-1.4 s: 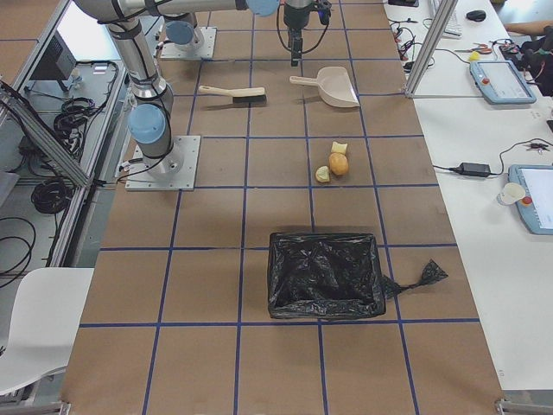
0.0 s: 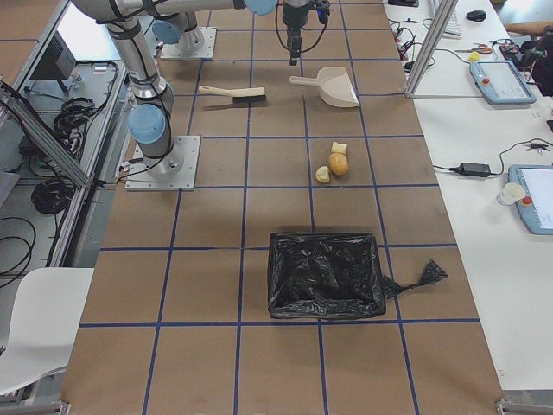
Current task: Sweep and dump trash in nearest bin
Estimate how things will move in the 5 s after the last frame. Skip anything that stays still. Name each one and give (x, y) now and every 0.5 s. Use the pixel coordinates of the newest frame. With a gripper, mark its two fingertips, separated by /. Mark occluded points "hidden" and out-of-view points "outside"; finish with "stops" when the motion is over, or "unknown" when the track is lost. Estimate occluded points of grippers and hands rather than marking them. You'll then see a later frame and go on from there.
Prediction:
robot's left gripper: (290, 12)/(292, 21) (276, 39)/(278, 49) (259, 53)/(260, 64) (245, 65)/(245, 76) (232, 72)/(233, 84) (228, 75)/(229, 88) (223, 78)/(222, 91) (219, 81)/(219, 94) (219, 83)/(218, 95) (218, 87)/(218, 98) (219, 92)/(219, 96)

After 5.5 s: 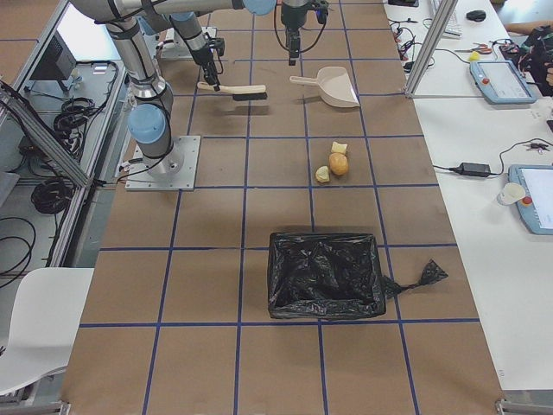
beige hand brush with black bristles: (234, 91) (241, 65) (248, 39) (267, 27) (287, 16) (306, 4) (309, 3) (310, 5) (311, 7) hidden hidden
beige dustpan: (333, 86) (333, 86) (333, 86) (333, 86) (333, 86) (333, 86) (333, 86) (336, 85) (340, 83) (350, 100) (352, 139)
robot's left gripper: (218, 86)/(218, 90) (214, 64)/(213, 68) (224, 31)/(223, 35) (255, 11)/(254, 14) outside outside outside outside outside/(290, 1) (290, 8)/(291, 11) (304, 50)/(304, 53)
robot's right gripper: (289, 48)/(292, 65) (290, 48)/(292, 65) (289, 50)/(292, 67) (296, 57)/(299, 74) (306, 58)/(312, 74) (306, 70)/(309, 85) (304, 74)/(307, 87) (305, 80)/(306, 86) (311, 77)/(313, 82) (321, 89)/(323, 94) (325, 133)/(331, 138)

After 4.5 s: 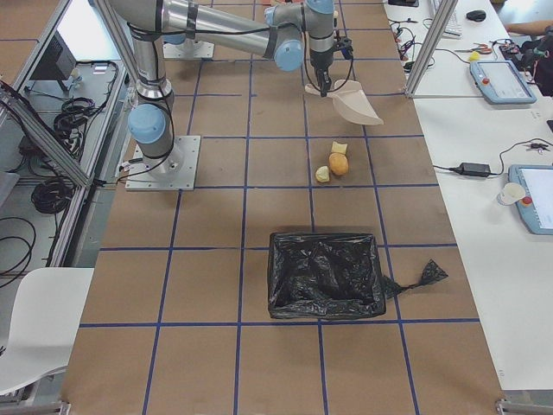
beige hand brush with black bristles: hidden hidden (345, 97) (335, 111) (326, 124) (318, 137) (319, 146) (317, 151) (312, 149) (318, 130) (321, 128)
beige dustpan: (351, 102) (352, 143) (352, 183) (348, 189) (344, 196) (341, 200) (341, 195) (341, 191) stops
orange-brown potato-shaped lump: (339, 163) (339, 163) (339, 163) hidden hidden hidden hidden (340, 180) stops
robot's left gripper: (291, 10)/(291, 13) (307, 55)/(307, 58) (324, 89)/(324, 93) (319, 117)/(318, 121) (303, 126)/(303, 131) (302, 128)/(302, 132) (301, 134)/(300, 138) (297, 146)/(297, 150) (289, 142)/(288, 146) (298, 122)/(297, 126) (307, 113)/(307, 118)
robot's right gripper: (322, 91)/(324, 97) (325, 138)/(331, 144) (336, 193)/(346, 197) (340, 213)/(350, 213) (341, 218)/(350, 218) (338, 220)/(348, 220) (338, 214)/(347, 214) (338, 209)/(347, 210) stops

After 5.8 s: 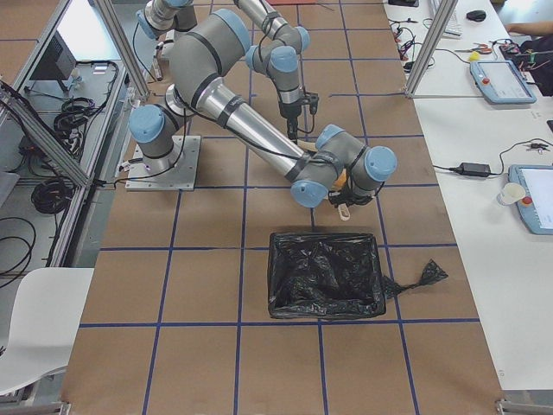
beige hand brush with black bristles: (318, 150) (313, 149) (306, 139) (293, 106) (280, 73) (270, 68) (261, 73) (252, 78) (247, 81) stops
beige dustpan: (339, 185) (339, 184) (339, 186) (341, 197) (343, 209) (342, 232) (339, 259) (336, 287) (332, 294) (328, 288) (327, 273)
orange-brown potato-shaped lump: (340, 178) (340, 178) (341, 182) (345, 196) (349, 211) (349, 226) (347, 243) (345, 259) (345, 265) stops
yellow bread chunk with crust: hidden hidden hidden hidden (323, 190) (317, 209) (310, 234) (302, 259) (298, 267) (297, 263) (297, 261)
robot's left gripper: (296, 139)/(296, 143) (290, 146)/(289, 150) (286, 135)/(285, 139) (300, 85)/(300, 90) (271, 56)/(271, 59) (242, 55)/(242, 58) (232, 61)/(231, 64) (232, 70)/(232, 73) (230, 74)/(229, 77) stops
robot's right gripper: (336, 205)/(345, 206) (337, 203)/(346, 203) (338, 202)/(346, 202) (340, 204)/(349, 205) (327, 229)/(337, 232) (303, 275)/(314, 281) (294, 304)/(305, 311) (302, 314)/(314, 319) (317, 306)/(331, 310) (314, 296)/(328, 300) (316, 289)/(329, 292)

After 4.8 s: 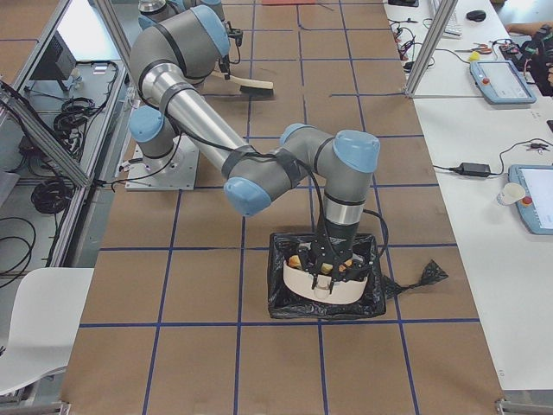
beige hand brush with black bristles: (245, 84) hidden hidden hidden hidden hidden (245, 108) stops
beige dustpan: (325, 284) (330, 253) (335, 223) (340, 194) (344, 172) (347, 150) (350, 131) (351, 120) (351, 108) (347, 95) (342, 92)
yellow bread chunk with crust: (296, 261) (299, 261) (303, 261) stops
robot's left gripper: (228, 76)/(228, 79) (229, 77)/(228, 80) (230, 76)/(230, 80) (232, 71)/(231, 79) (237, 65)/(234, 75) (236, 75)/(235, 85) (232, 84)/(233, 95) (239, 79)/(238, 90) (264, 44)/(260, 55) outside/(278, 1) outside
robot's right gripper: (315, 289)/(329, 293) (321, 284)/(334, 288) (328, 244)/(342, 246) (308, 191)/(319, 195) (312, 162)/(321, 167) (314, 144)/(321, 150) (320, 124)/(324, 131) (322, 115)/(325, 122) (323, 99)/(326, 105) (321, 83)/(322, 89) (314, 77)/(315, 82)

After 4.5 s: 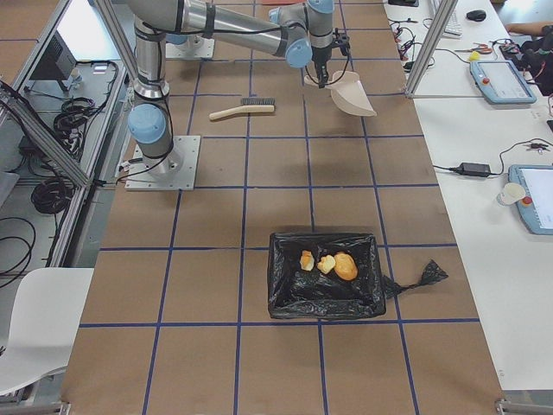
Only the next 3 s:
beige dustpan: (347, 93) (342, 91) (337, 90) stops
robot's right gripper: (320, 82)/(322, 87) (313, 77)/(314, 81) (311, 77)/(312, 81) (309, 80)/(309, 85) (311, 73)/(311, 85) (313, 52)/(312, 67) (290, 48)/(290, 65)

